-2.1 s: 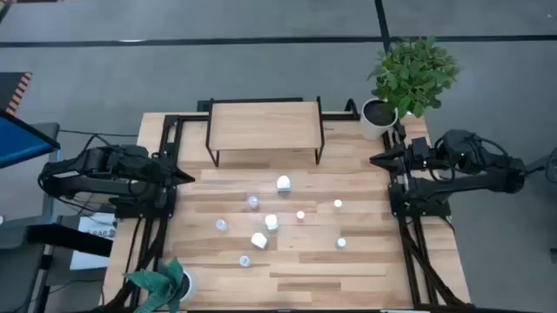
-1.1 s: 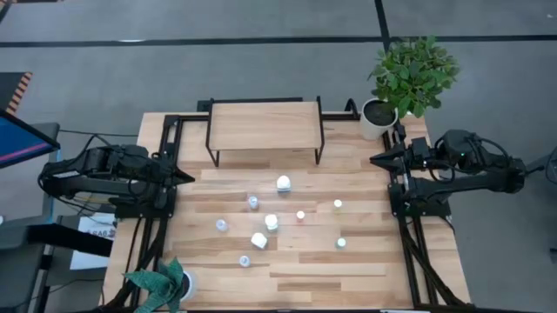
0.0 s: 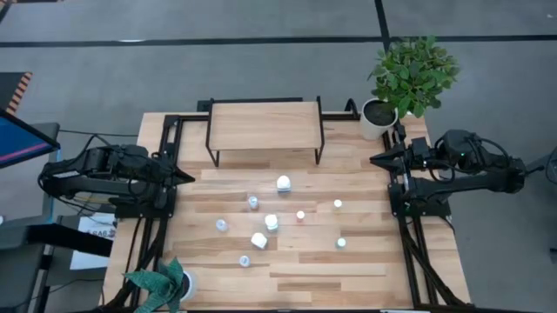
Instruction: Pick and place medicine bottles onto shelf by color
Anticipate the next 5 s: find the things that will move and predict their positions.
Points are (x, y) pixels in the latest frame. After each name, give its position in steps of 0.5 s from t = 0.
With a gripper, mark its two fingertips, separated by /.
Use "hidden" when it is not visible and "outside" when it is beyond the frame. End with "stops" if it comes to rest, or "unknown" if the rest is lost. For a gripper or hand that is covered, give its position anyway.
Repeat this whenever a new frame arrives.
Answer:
robot's left gripper: (196, 180)/(196, 180) (201, 173)/(201, 173) (203, 169)/(203, 169) (223, 159)/(223, 159) (244, 137)/(244, 137) (252, 141)/(252, 141) (254, 146)/(254, 147) (251, 161)/(253, 173) (246, 176)/(246, 189) stops
robot's right gripper: (370, 162)/(369, 158) (370, 162)/(369, 158) (369, 159)/(369, 156) (367, 133)/(368, 130) (359, 135)/(361, 133) (357, 142)/(357, 139) (350, 150)/(352, 141) (342, 176)/(344, 164) (349, 206)/(352, 196) (342, 212)/(347, 204) (334, 215)/(339, 206)

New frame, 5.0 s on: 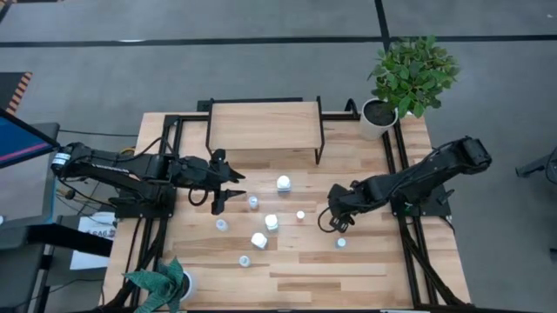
robot's right gripper: (334, 215)/(339, 206) (332, 208)/(338, 200) (332, 206)/(337, 200) (317, 195)/(320, 190) (299, 123)/(302, 117) (296, 110)/(299, 105) (297, 111)/(300, 106) (297, 112)/(300, 107) (296, 113)/(300, 107) (294, 113)/(300, 104) (300, 110)/(307, 100)

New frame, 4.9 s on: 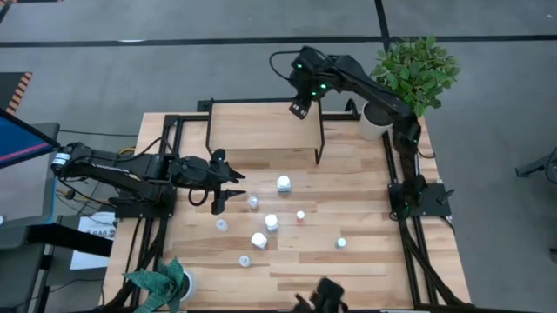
robot's right gripper: (295, 106)/(302, 97) (319, 146)/(324, 134) (353, 204)/(358, 190) (359, 245)/(364, 232) (358, 259)/(364, 246) (364, 233)/(369, 225) (355, 238)/(358, 231) (355, 252)/(361, 240) (340, 252)/(348, 237) (337, 249)/(345, 234) (339, 246)/(343, 238)

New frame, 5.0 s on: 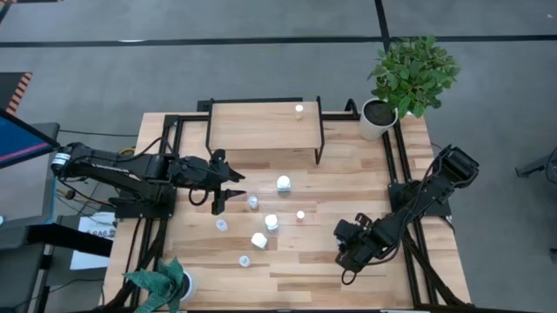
robot's right gripper: (339, 246)/(343, 238) (326, 244)/(329, 239) (294, 196)/(296, 190) (298, 135)/(301, 131) (303, 123)/(307, 120) (306, 126)/(309, 121) (303, 127)/(306, 123) (304, 127)/(307, 123) (303, 128)/(308, 121) (299, 122)/(306, 113) (307, 140)/(313, 130)

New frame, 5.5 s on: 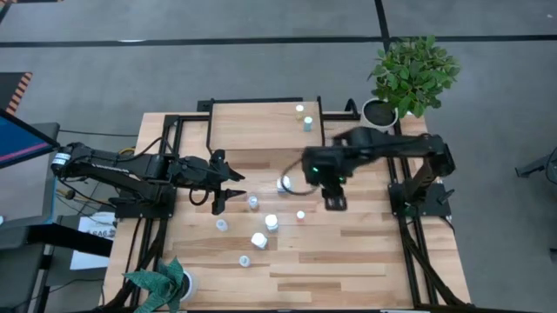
robot's right gripper: (326, 195)/(325, 182) (324, 196)/(324, 183) (321, 213)/(323, 202) (311, 221)/(313, 210) (303, 224)/(306, 210) (298, 222)/(301, 207) (296, 222)/(299, 207) (299, 223)/(302, 209) (296, 222)/(300, 207) (297, 219)/(299, 210) (294, 205)/(295, 199)

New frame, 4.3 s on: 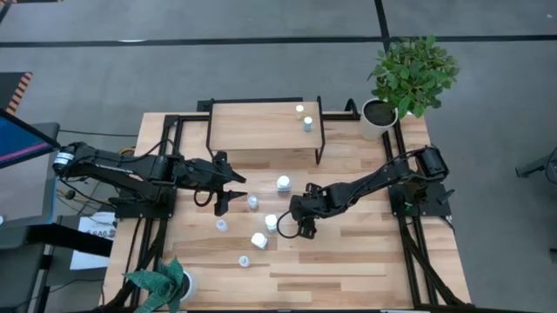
robot's left gripper: (246, 181)/(247, 193) (246, 181)/(247, 193) (246, 181)/(247, 193) (246, 181)/(247, 193) (246, 181)/(247, 193) (246, 181)/(247, 193) (246, 181)/(247, 193) (246, 181)/(247, 193) (246, 181)/(247, 193) (245, 182)/(246, 194) (239, 195)/(238, 207)
robot's right gripper: (297, 221)/(300, 208) (295, 213)/(296, 208) (288, 175)/(290, 169) (288, 131)/(291, 126) (288, 127)/(291, 122) (286, 130)/(288, 125) (288, 128)/(291, 123) (287, 130)/(292, 121) (291, 124)/(296, 114) (317, 148)/(320, 138) (343, 165)/(346, 155)

